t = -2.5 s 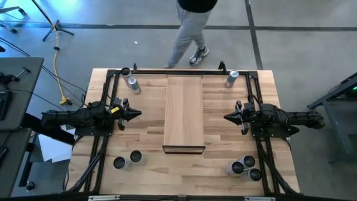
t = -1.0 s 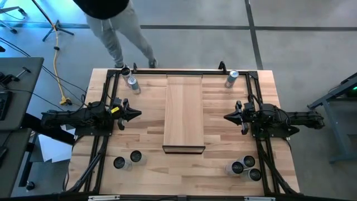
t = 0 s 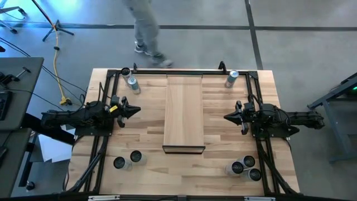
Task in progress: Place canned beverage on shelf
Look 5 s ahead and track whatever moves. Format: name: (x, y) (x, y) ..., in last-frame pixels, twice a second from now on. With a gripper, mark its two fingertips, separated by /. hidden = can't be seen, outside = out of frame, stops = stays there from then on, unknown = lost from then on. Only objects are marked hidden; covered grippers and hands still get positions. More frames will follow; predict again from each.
robot's left gripper: (141, 110)/(141, 110) (141, 110)/(141, 110) (140, 102)/(139, 105) (147, 88)/(150, 96) (147, 72)/(154, 77) (134, 76)/(143, 78) (127, 79)/(136, 80) (130, 80)/(138, 81) (127, 80)/(136, 81) stops

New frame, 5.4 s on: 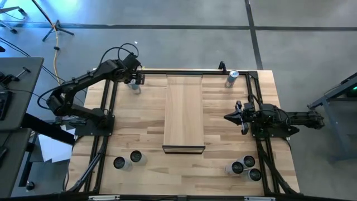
silver and blue beverage can: (134, 85) (134, 85) (134, 85) (134, 85) (137, 85) (143, 85) (161, 78) (173, 81) (175, 85) (176, 80) (174, 78)
robot's left gripper: (127, 80)/(138, 81) (128, 82)/(139, 83) (130, 81)/(141, 83) (130, 81)/(139, 82) (132, 82)/(138, 83) (133, 78)/(139, 79) (149, 64)/(152, 67) (166, 74)/(165, 80) (167, 81)/(166, 86) (168, 72)/(171, 77) (170, 69)/(173, 76)

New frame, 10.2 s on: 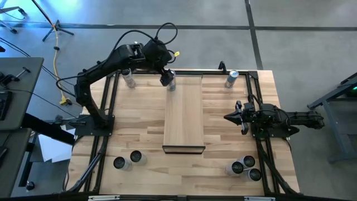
robot's left gripper: (167, 65)/(173, 74) (158, 63)/(167, 69) (164, 72)/(174, 76) (165, 77)/(175, 81) (166, 75)/(176, 78) (167, 72)/(176, 76) (170, 70)/(176, 75) (175, 72)/(180, 77) (178, 68)/(182, 74) (174, 71)/(174, 78) (167, 69)/(168, 76)

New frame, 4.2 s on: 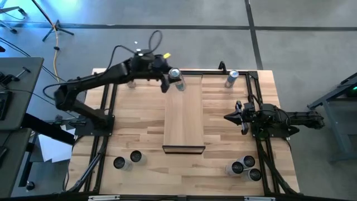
silver and blue beverage can: (177, 79) (174, 77) (171, 74) stops
robot's left gripper: (176, 69)/(179, 76) (171, 68)/(172, 75) (167, 69)/(168, 76) (172, 65)/(173, 71) (172, 66)/(173, 73) (173, 68)/(174, 74) stops

